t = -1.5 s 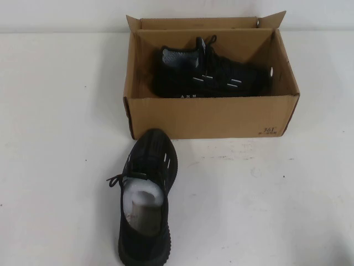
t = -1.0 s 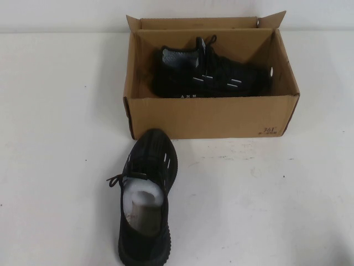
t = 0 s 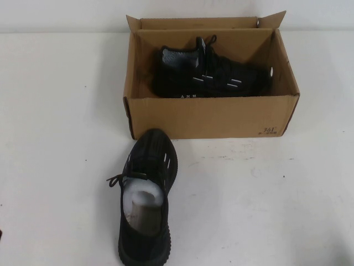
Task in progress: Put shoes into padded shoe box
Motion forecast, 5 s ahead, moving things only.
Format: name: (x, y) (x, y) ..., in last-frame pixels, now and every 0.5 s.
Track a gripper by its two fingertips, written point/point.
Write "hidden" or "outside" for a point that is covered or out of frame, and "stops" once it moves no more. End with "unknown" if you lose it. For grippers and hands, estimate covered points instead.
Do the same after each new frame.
black knit sneaker: (147, 198) (147, 198) (147, 198) (147, 198) (147, 198) (147, 198) (147, 198) (149, 199) (153, 200) (170, 187) (222, 115)
robot's left gripper: outside outside (32, 212)/(32, 212) (99, 167)/(99, 167) (147, 169)/(148, 186) (146, 164)/(143, 183) (150, 164)/(147, 181) (149, 181)/(149, 183) (154, 185)/(154, 185) (166, 158)/(166, 158) (207, 76)/(208, 76)

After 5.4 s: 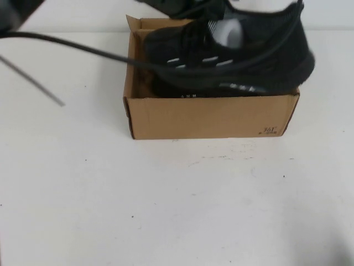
black knit sneaker: (232, 53) (221, 52) (220, 50) (217, 59) (214, 72) (218, 77) (221, 81) (215, 89) (213, 95) stops
robot's left gripper: (225, 10)/(225, 10) (227, 12)/(227, 12) (226, 13)/(227, 13) (226, 23)/(226, 23) (226, 40)/(226, 40) (233, 44)/(233, 44) (229, 65)/(229, 65) (231, 70)/(232, 70) (230, 82)/(232, 82) (216, 50)/(247, 52) (171, 6)/(171, 6)

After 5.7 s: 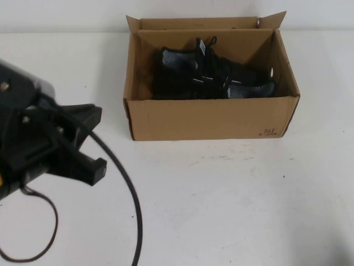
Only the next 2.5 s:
robot's left gripper: (99, 114)/(99, 114) (94, 129)/(95, 129) outside outside outside outside

